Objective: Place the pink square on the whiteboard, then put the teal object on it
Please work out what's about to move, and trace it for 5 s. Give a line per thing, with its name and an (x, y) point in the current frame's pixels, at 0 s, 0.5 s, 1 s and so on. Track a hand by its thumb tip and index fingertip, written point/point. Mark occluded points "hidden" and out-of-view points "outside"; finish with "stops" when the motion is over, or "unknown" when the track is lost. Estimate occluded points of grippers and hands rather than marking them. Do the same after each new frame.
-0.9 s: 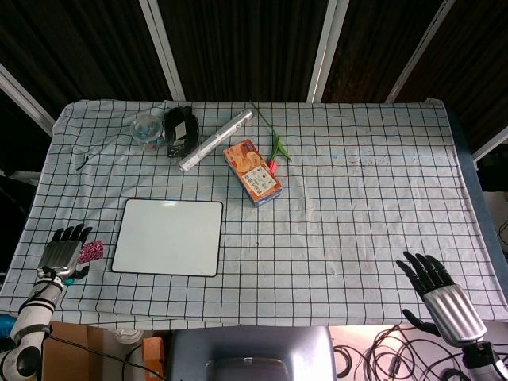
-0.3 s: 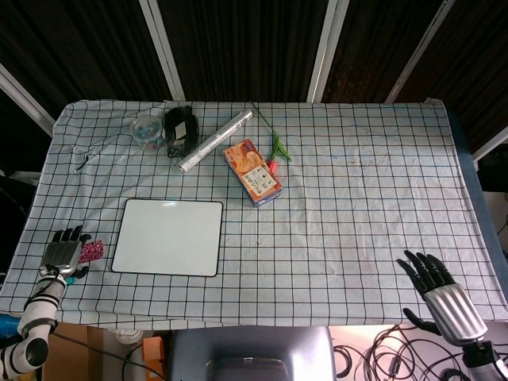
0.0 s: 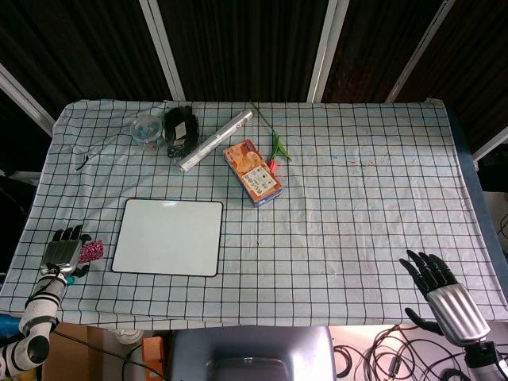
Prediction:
pink patterned card: (89, 252) (88, 254) (92, 252) (123, 237) (154, 238) stops
left robot hand: (87, 265)/(90, 239) (87, 264)/(89, 243) (88, 260)/(91, 244) (119, 247)/(124, 229) (146, 250)/(153, 225) (126, 260)/(134, 227) (77, 281)/(83, 255) (66, 290)/(70, 269) (70, 289)/(74, 271) (70, 289)/(72, 275) (67, 287)/(70, 275)

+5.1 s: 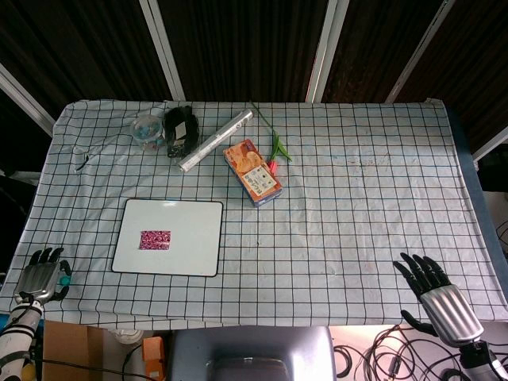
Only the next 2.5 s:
round teal magnet: (65, 281) (97, 255) (138, 243) (149, 240) stops
left robot hand: (67, 287)/(69, 275) (98, 261)/(101, 248) (139, 249)/(142, 237) (149, 247)/(153, 235) (149, 249)/(158, 218) (111, 269)/(117, 229)
right robot hand: (402, 311)/(394, 262) (400, 310)/(391, 262) (409, 308)/(404, 259) (412, 309)/(408, 259) (413, 309)/(409, 259) (407, 311)/(400, 261)

